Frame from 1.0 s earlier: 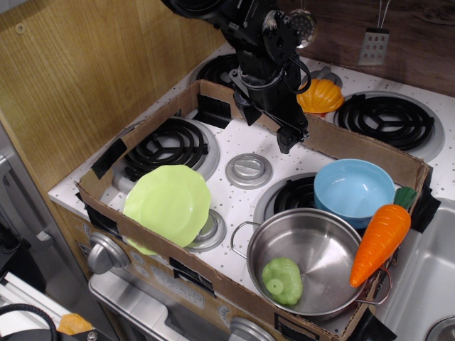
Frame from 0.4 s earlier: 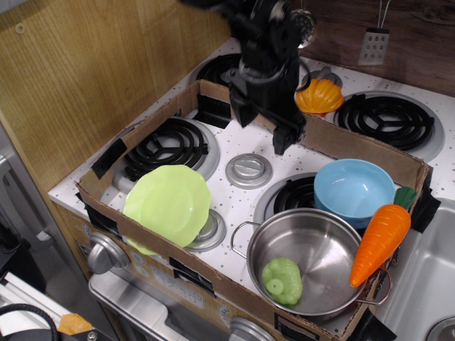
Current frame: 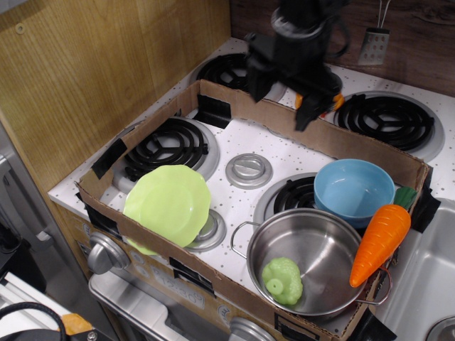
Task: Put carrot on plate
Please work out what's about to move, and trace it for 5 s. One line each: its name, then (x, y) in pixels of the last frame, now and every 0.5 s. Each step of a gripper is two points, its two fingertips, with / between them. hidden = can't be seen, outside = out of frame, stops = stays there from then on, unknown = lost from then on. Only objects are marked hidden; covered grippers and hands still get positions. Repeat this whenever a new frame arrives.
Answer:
orange toy carrot: (382, 237) (382, 237) (382, 237) (382, 237) (382, 237) (382, 237) (382, 237) (379, 230) (414, 183) (311, 154) (219, 139)
black robot gripper: (257, 101)/(299, 130) (304, 122)/(363, 150) (331, 133)/(400, 161) (334, 173)/(404, 202) (338, 198)/(408, 228) (346, 213)/(415, 238) (353, 228)/(419, 249) (358, 224)/(408, 242) (389, 180)/(441, 192) (291, 147)/(336, 162) (203, 132)/(243, 147)

